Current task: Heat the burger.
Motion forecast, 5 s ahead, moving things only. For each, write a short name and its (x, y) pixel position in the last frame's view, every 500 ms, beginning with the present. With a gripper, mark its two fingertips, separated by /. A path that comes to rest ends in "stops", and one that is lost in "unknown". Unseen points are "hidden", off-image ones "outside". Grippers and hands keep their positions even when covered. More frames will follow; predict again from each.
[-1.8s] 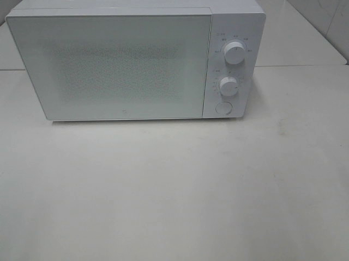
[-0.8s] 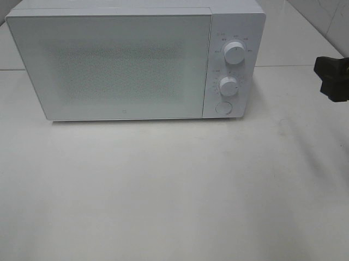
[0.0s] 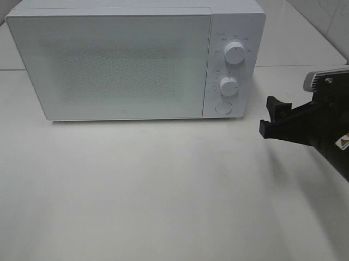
white microwave door: (115, 67) (115, 67) (115, 67) (115, 67) (115, 67) (115, 67) (115, 67) (115, 67) (115, 67) (115, 67) (111, 77)
right gripper: (269, 99)/(274, 98) (249, 100)/(253, 100) (228, 101)/(233, 101) (238, 98)/(239, 102) (246, 115)/(246, 119) (232, 121)/(233, 125) (228, 114)/(228, 118) (224, 109)/(225, 113) (223, 108)/(224, 111) stops

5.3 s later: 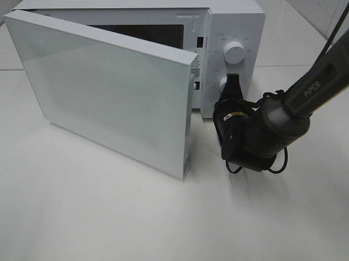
white microwave door: (106, 91) (81, 113) (79, 114) stops
right gripper: (221, 105)/(222, 109) (221, 105)/(222, 109) (221, 102)/(221, 106) (221, 104)/(221, 108) (218, 111)/(218, 116) (208, 127)/(210, 133) (217, 141)/(221, 149) (231, 156)/(241, 162) (238, 159)/(246, 167) (241, 159)/(246, 169) (212, 142)/(225, 144)

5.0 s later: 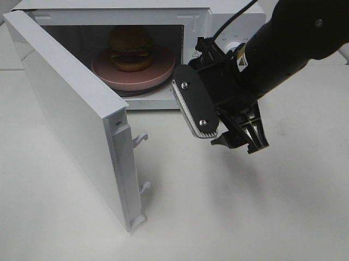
burger: (130, 48) (130, 48) (130, 48) (130, 48) (130, 48) (130, 48) (129, 51) (126, 55) (124, 58) (124, 55) (129, 61)
pink plate: (134, 67) (134, 67) (134, 67) (134, 67) (134, 67) (134, 67) (132, 71) (129, 74) (127, 78) (125, 76) (130, 84)
right gripper: (212, 142)/(225, 144) (187, 117)/(199, 119) (165, 106)/(174, 108) (150, 101)/(157, 105) (147, 94)/(152, 101) (146, 87)/(149, 96) (147, 88)/(149, 95) (148, 90)/(149, 96) (148, 92)/(149, 97) (149, 91)/(151, 96) (157, 101)/(158, 105)

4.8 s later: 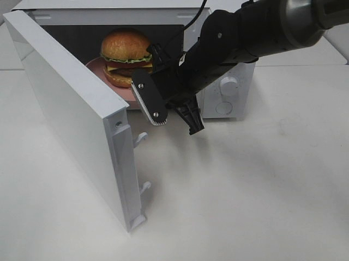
burger: (127, 58) (133, 67) (156, 75) (182, 86) (213, 93) (238, 93) (277, 94) hidden hidden hidden hidden
pink plate: (129, 80) (135, 91) (156, 101) (182, 115) (214, 126) (238, 128) (273, 128) (302, 123) (329, 118) (348, 120) (348, 141)
right gripper: (154, 97)/(155, 101) (162, 109)/(163, 114) (185, 123)/(185, 129) (211, 144)/(208, 151) (239, 163)/(243, 175) (261, 168)/(266, 181) (295, 167)/(299, 179) (316, 158)/(319, 169) (335, 148)/(336, 157) (348, 145)/(348, 153) (348, 161)/(348, 170)

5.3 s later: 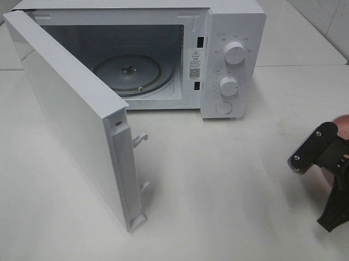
pink plate: (348, 152) (348, 166) stops
right gripper: (348, 170)/(348, 178) (348, 177)/(348, 186) (348, 173)/(348, 188) (348, 159)/(348, 179) (339, 148)/(343, 170) (328, 136)/(336, 161) (322, 129)/(333, 155) outside outside outside outside

